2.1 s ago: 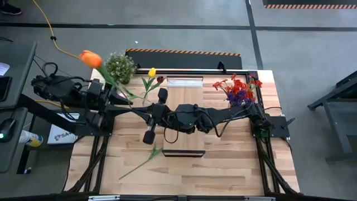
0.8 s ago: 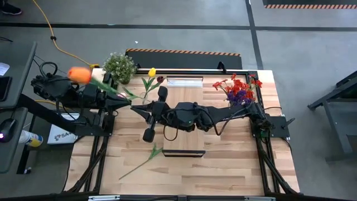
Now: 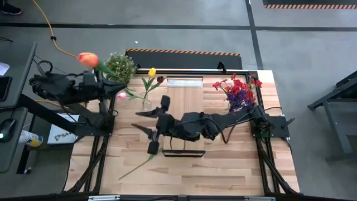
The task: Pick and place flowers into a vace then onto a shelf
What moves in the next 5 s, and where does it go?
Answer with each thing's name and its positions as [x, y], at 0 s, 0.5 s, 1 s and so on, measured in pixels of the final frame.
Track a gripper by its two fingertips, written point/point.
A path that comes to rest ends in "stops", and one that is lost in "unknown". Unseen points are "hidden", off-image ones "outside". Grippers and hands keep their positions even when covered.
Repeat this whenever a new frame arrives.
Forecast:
orange tulip: [106, 71] [134, 88] [149, 100] [151, 89] [129, 66] [132, 55] [134, 47] [135, 53] [137, 59] [137, 58] [139, 61]
robot's left gripper: [129, 85]/[129, 86] [139, 98]/[139, 98] [147, 100]/[147, 100] [156, 96]/[156, 96] [139, 70]/[139, 70] [138, 62]/[139, 62] [139, 69]/[139, 69] [142, 77]/[142, 77] [140, 79]/[140, 79] [140, 78]/[140, 78] [142, 81]/[142, 81]
robot's right gripper: [132, 124]/[135, 115] [153, 113]/[157, 105] [169, 107]/[175, 99] [174, 102]/[179, 95] [174, 102]/[180, 95] [174, 103]/[180, 96] [178, 101]/[183, 95] stops

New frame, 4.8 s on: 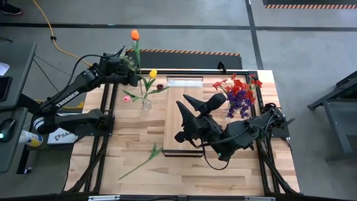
orange tulip: [138, 58] [141, 65] [141, 65] [143, 67] [144, 68] [144, 68] [143, 68] [145, 69] [145, 69] [142, 67] [143, 67]
robot's left gripper: [141, 78]/[141, 78] [143, 84]/[143, 84] [143, 85]/[144, 85] [144, 87]/[145, 87] [144, 86]/[145, 87] [143, 87]/[145, 88] [143, 87]/[145, 88] [144, 87]/[145, 88] [143, 88]/[144, 89] [139, 88]/[145, 91] [137, 87]/[144, 90]

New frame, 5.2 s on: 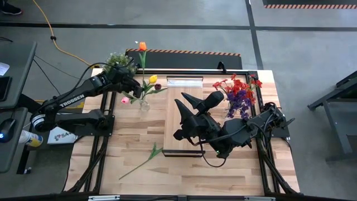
orange tulip: [143, 67] [143, 67] [143, 67] [143, 67] [143, 67] [143, 67] [142, 67] [142, 66] [140, 65] [136, 63] [135, 63]
robot's left gripper: [138, 86]/[144, 89] [137, 83]/[144, 87] [137, 80]/[144, 84] [139, 79]/[146, 82] [141, 81]/[147, 84] [142, 82]/[146, 83] [141, 81]/[145, 83] [144, 84]/[145, 84] [139, 82]/[139, 82] stops

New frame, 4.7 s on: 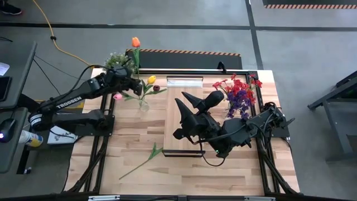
orange tulip: [137, 64] [133, 62] [133, 63] [136, 68] [139, 73] [143, 77] [145, 85] stops
robot's left gripper: [140, 81]/[140, 81] [137, 79]/[137, 79] [138, 79]/[138, 80] [140, 83]/[140, 83] [141, 86]/[141, 86] [141, 87]/[142, 88] [138, 85]/[140, 87] [125, 71]/[131, 75] [115, 61]/[118, 67] [106, 82]/[101, 89] [118, 99]/[110, 104]

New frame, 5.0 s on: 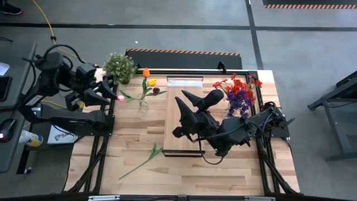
robot's left gripper: [118, 99]/[110, 104] [123, 114]/[114, 119] [135, 130]/[132, 138] [129, 144]/[131, 151] [128, 151]/[131, 157] [129, 151]/[133, 158] [130, 152]/[136, 163] [134, 157]/[139, 170] [137, 156]/[143, 167] [137, 156]/[143, 166] [138, 160]/[144, 170]

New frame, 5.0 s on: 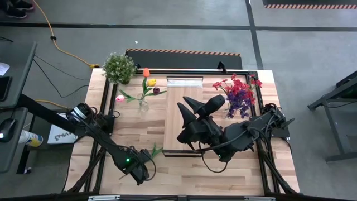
red tulip: [148, 160] [148, 160] [146, 155] [144, 154] [142, 153] [141, 151] [132, 116] [123, 82] [128, 59] stops
robot's left gripper: [138, 160]/[144, 170] [139, 160]/[143, 165] [141, 161]/[141, 161] [137, 159]/[137, 159] [128, 160]/[128, 160] [132, 162]/[132, 162] [143, 137]/[143, 137] [129, 99]/[129, 99] [132, 74]/[132, 74] [132, 72]/[132, 72] [135, 75]/[135, 75]
robot's right gripper: [179, 102]/[183, 96] [179, 102]/[183, 96] [179, 102]/[183, 96] [179, 102]/[183, 96] [179, 102]/[183, 96] [179, 102]/[183, 96] [183, 97]/[187, 91] [193, 82]/[198, 76] [193, 65]/[198, 59] [193, 60]/[198, 54] [193, 61]/[198, 55]

